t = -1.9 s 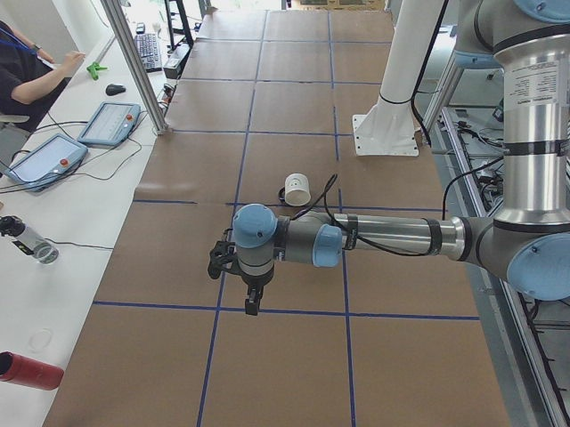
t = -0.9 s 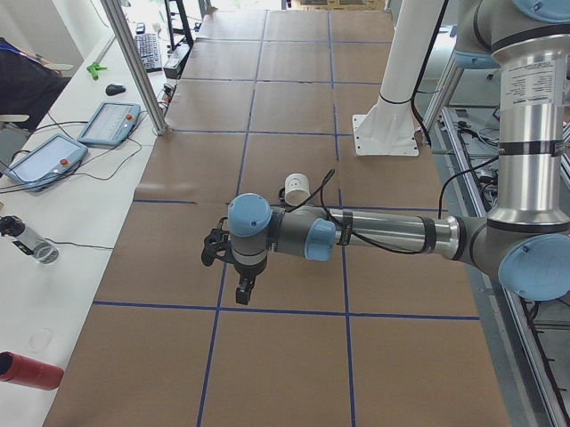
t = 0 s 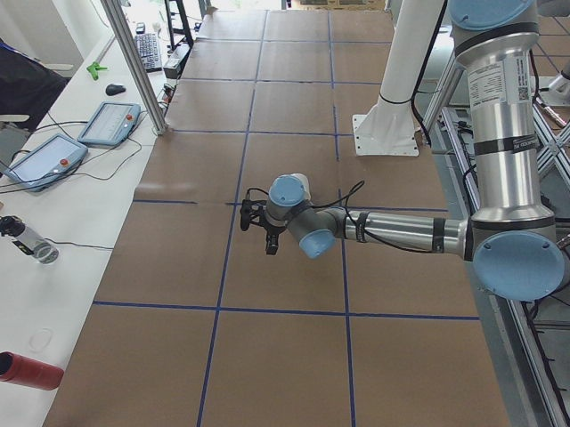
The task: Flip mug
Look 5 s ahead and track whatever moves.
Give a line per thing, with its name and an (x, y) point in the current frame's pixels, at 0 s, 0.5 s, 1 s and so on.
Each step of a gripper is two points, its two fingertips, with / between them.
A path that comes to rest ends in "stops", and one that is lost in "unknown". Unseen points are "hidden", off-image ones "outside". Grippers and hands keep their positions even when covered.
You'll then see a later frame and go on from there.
white mug with black handle: (296, 189) (296, 189) (296, 189) (296, 189) (296, 189) (295, 187) (293, 177) (290, 165) hidden hidden (276, 106)
black robot gripper: (271, 254)/(272, 249) (301, 239)/(301, 231) (308, 221)/(305, 208) (301, 203)/(300, 189) (297, 188)/(296, 173) (298, 185)/(299, 173) (298, 174)/(300, 163) (293, 156)/(295, 145) (276, 132)/(278, 124) (268, 109)/(268, 103) (275, 98)/(274, 93)

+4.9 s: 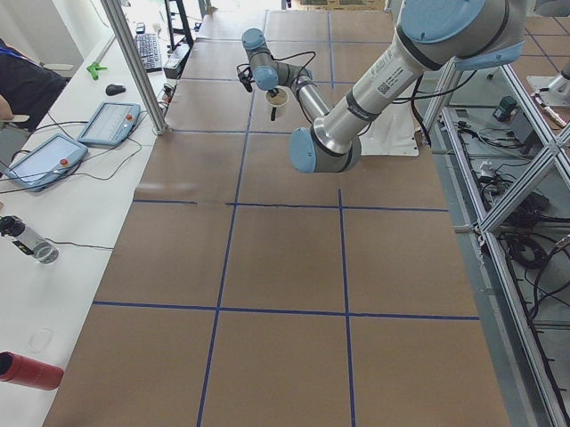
white mug with black handle: (277, 103) (275, 114) (276, 123) (279, 125) stops
black robot gripper: (274, 95)/(273, 90) (275, 107)/(274, 102) (277, 116)/(276, 111) (281, 119)/(280, 114) (280, 114)/(280, 109) (275, 112)/(274, 108) (258, 164)/(255, 159) (242, 216)/(236, 210) (236, 264)/(229, 259) (244, 304)/(240, 301) (245, 306)/(240, 302)

